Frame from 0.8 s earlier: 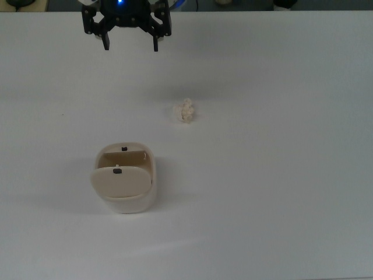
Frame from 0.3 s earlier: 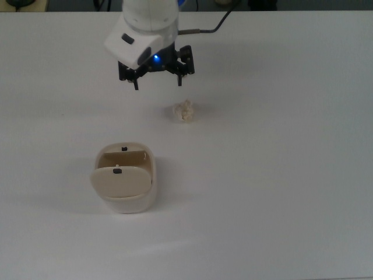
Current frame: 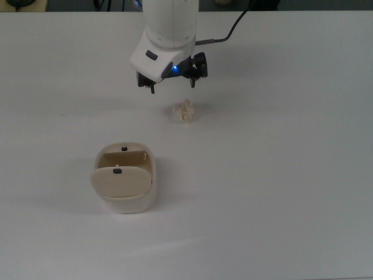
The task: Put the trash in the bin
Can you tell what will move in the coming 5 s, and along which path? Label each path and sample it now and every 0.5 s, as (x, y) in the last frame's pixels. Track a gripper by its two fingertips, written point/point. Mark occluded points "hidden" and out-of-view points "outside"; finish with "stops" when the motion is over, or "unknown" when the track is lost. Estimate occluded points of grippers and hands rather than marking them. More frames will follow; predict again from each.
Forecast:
crumpled white paper ball: (184, 111) (184, 111) hidden hidden hidden (121, 128) (125, 168) hidden hidden hidden hidden
black two-finger robot gripper: (153, 93)/(193, 87) (166, 108)/(201, 99) (174, 114)/(199, 106) (177, 113)/(195, 107) (139, 110)/(158, 107) (109, 131)/(131, 129) (105, 152)/(137, 151) (100, 140)/(146, 139) (95, 93)/(145, 93) (91, 48)/(141, 48) (90, 39)/(140, 40)

